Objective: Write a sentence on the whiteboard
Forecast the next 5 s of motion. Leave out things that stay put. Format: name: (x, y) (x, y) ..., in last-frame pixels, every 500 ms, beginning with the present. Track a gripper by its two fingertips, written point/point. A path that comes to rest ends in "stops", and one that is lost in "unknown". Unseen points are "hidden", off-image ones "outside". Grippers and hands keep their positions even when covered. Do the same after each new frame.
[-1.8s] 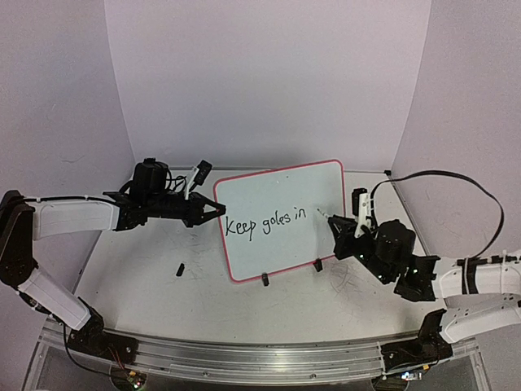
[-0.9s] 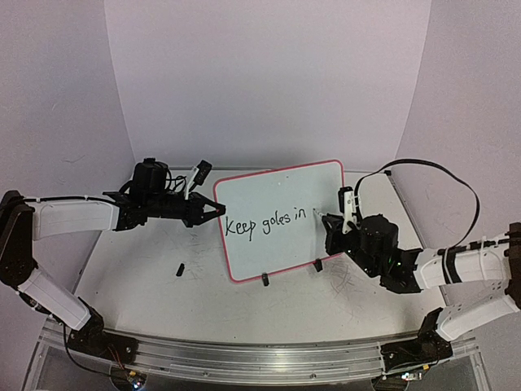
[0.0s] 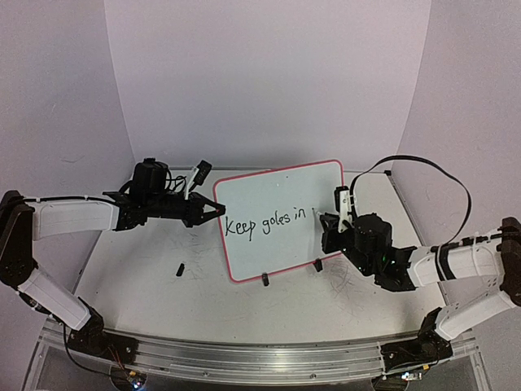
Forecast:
white marker pen: (322, 218) (320, 218) (320, 219) (323, 220) (325, 222) (322, 223) (321, 222) (322, 221) (340, 210) (329, 219) (328, 220)
robot's right gripper: (323, 216)/(324, 216) (320, 216)/(322, 216) (320, 218)/(322, 218) (323, 219)/(325, 218) (325, 222)/(326, 221) (322, 223)/(324, 222) (321, 222)/(322, 222) (319, 221)/(321, 221) (337, 215)/(339, 215) (328, 219)/(330, 218) (326, 219)/(328, 219)

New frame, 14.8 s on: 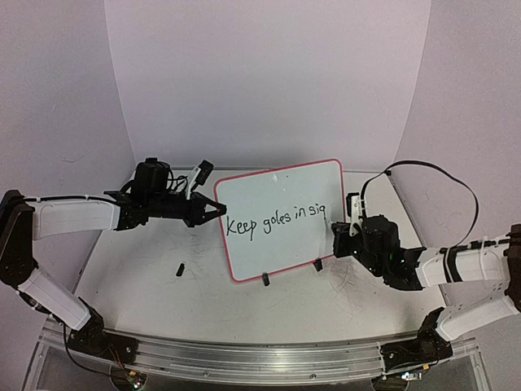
white marker pen: (334, 226) (339, 220) (341, 217) (340, 217) stops
robot's right gripper: (334, 225)/(336, 225) (331, 227)/(332, 226) (341, 216)/(342, 216) (340, 216)/(341, 216) (338, 216)/(340, 216) (336, 210)/(337, 209) (336, 209)/(338, 209) (337, 214)/(339, 214) (337, 217)/(339, 217) (337, 214)/(339, 214) (339, 212)/(341, 212)

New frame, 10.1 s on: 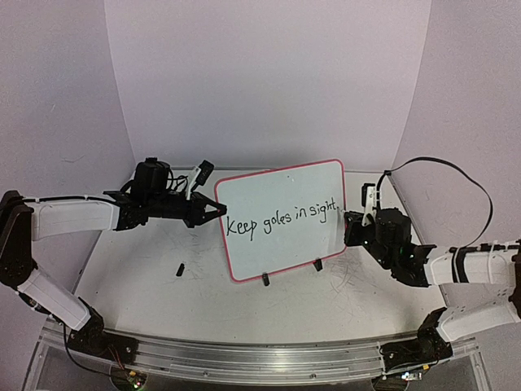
white marker pen: (347, 215) (367, 202) (369, 204) (361, 200) (350, 204) (347, 203) (335, 199) (299, 213) (275, 231) (273, 231) (270, 234)
black marker cap: (180, 270) (180, 270) (180, 270) (180, 270) (179, 270) (176, 271) (172, 236) (201, 213) (236, 232) (241, 236) (243, 238)
robot's left gripper: (223, 209)/(224, 210) (223, 209)/(224, 210) (206, 198)/(216, 203) (165, 231)/(181, 226) (168, 267)/(183, 266) (175, 270)/(180, 270) (170, 230)/(173, 230) (221, 215)/(224, 218) (235, 230)/(237, 234) (241, 238)/(242, 242) (241, 240)/(243, 244)
robot's right gripper: (347, 214)/(348, 214) (361, 205)/(363, 205) (370, 207)/(372, 207) (361, 199)/(363, 198) (349, 204)/(351, 204) (347, 205)/(348, 205) (338, 195)/(339, 195) (295, 207)/(296, 206) (275, 232)/(276, 231) (273, 230)/(274, 229) (269, 234)/(270, 233)

